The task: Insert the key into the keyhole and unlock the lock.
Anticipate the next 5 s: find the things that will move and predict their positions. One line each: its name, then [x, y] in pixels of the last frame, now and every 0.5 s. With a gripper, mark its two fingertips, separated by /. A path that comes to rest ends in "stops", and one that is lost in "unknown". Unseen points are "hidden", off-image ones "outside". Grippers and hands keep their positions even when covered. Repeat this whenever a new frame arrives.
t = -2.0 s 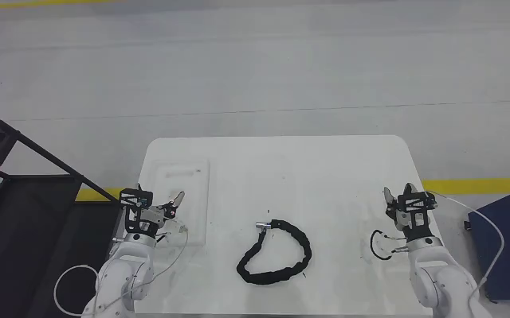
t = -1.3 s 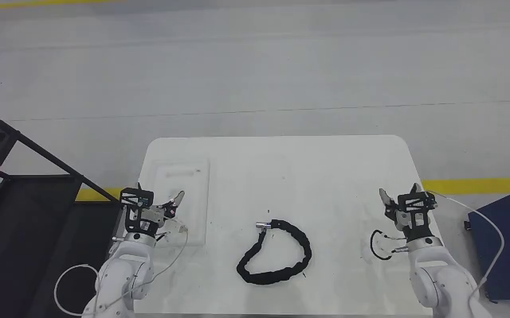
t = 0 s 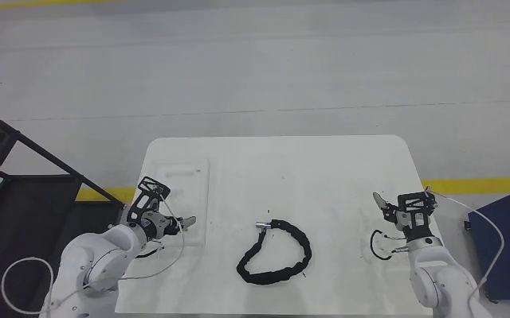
silver key: [181, 228] hidden hidden hidden hidden hidden hidden hidden [181, 228] [180, 227] [175, 218]
robot's left gripper: [159, 199]/[197, 222] [161, 210]/[195, 229] [163, 215]/[196, 232] [163, 215]/[196, 232] [171, 224]/[203, 236] [168, 222]/[201, 232] [173, 226]/[193, 233] [175, 229]/[192, 234] [178, 227]/[191, 232] [183, 230]/[184, 230] [174, 221]/[175, 221]

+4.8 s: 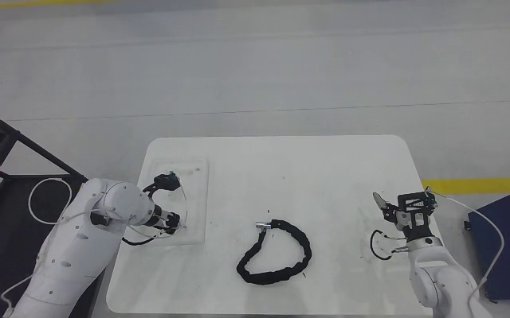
silver key: [178, 226] [171, 206] [185, 216] [199, 225] [204, 229] stops
robot's left gripper: [179, 225]/[179, 225] [172, 205]/[172, 206] [187, 226]/[187, 226] [204, 231]/[204, 231] stops
robot's right gripper: [367, 195]/[419, 187] [367, 195]/[419, 187] [367, 195]/[419, 187] [367, 195]/[419, 187] [366, 194]/[418, 183] [309, 193]/[345, 160] [276, 218]/[297, 177] [282, 226]/[303, 186] [270, 241]/[278, 197] [266, 244]/[269, 201] [266, 233]/[267, 217]

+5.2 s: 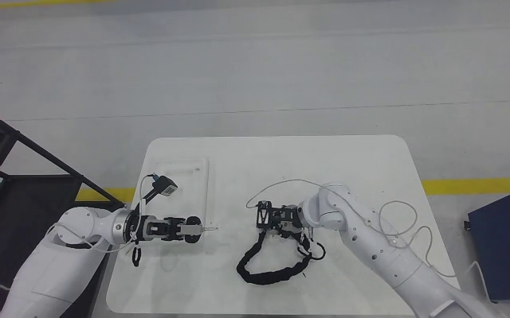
black chain lock with silver cylinder: [274, 252] [274, 253] [274, 254] [271, 251] [268, 250] [264, 253] [260, 251] [258, 244] stops
robot's right gripper: [268, 237]/[269, 219] [271, 238]/[272, 222] [275, 231]/[275, 230] [265, 218]/[265, 217] [262, 222]/[262, 220] [257, 234]/[257, 233] [255, 230]/[255, 229] [261, 223]/[261, 221] stops

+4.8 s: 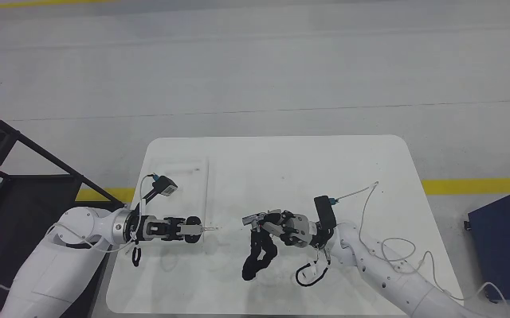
silver key: [204, 229] [204, 229] [204, 229] [204, 229] [204, 229] [205, 229] [208, 230] [222, 229] [227, 225] [229, 222] [231, 221]
robot's left gripper: [203, 229]/[203, 229] [203, 229]/[203, 229] [203, 229]/[203, 229] [203, 229]/[203, 229] [203, 229]/[203, 229] [205, 227]/[205, 227] [206, 230]/[206, 230] [222, 228]/[222, 228] [226, 225]/[226, 225] [228, 222]/[228, 222] [230, 220]/[230, 220]

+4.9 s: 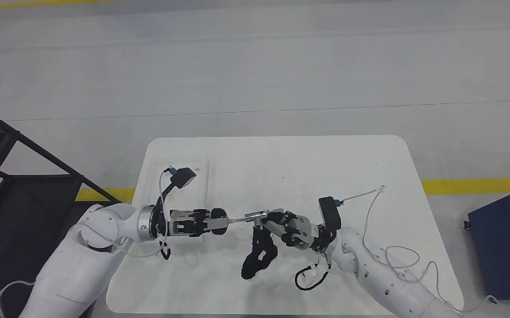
silver key: [231, 221] [233, 221] [232, 222] [227, 226] [224, 229] [224, 230] [227, 230] [229, 228] stops
robot's left gripper: [230, 221]/[229, 221] [232, 220]/[232, 220] [233, 222]/[233, 222] [226, 222]/[226, 223] [225, 232]/[225, 232] [222, 231]/[222, 231] [226, 233]/[226, 234] stops

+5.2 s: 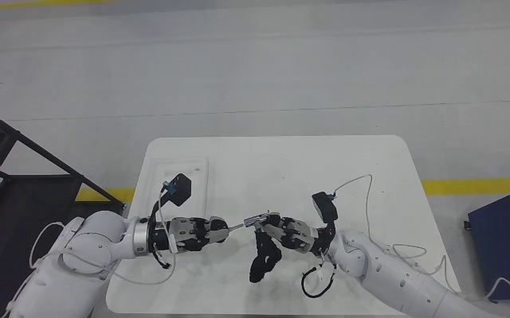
silver key: [230, 229] [233, 227] [234, 228] [237, 226] [239, 223] [242, 221] [242, 225] [239, 223] [244, 213] [233, 222] [231, 223]
black chain lock with silver cylinder: [264, 246] [265, 246] [265, 246] [265, 245] [265, 245] [263, 244] [266, 245] [267, 242] [271, 238] [261, 243] [258, 243]
robot's left gripper: [230, 232]/[230, 232] [233, 231]/[233, 231] [233, 232]/[233, 232] [233, 231]/[233, 231] [238, 230]/[238, 231] [244, 224]/[244, 224] [246, 227]/[247, 230] [223, 200]/[240, 245] [222, 211]/[230, 254] [228, 209]/[237, 238] [227, 212]/[233, 230]
robot's right gripper: [260, 227]/[260, 226] [260, 227]/[260, 226] [260, 227]/[260, 226] [260, 227]/[260, 226] [260, 227]/[260, 226] [260, 227]/[260, 226] [260, 227]/[260, 226] [265, 219]/[265, 218] [268, 216]/[268, 215] [255, 225]/[255, 224] [253, 225]/[253, 224]

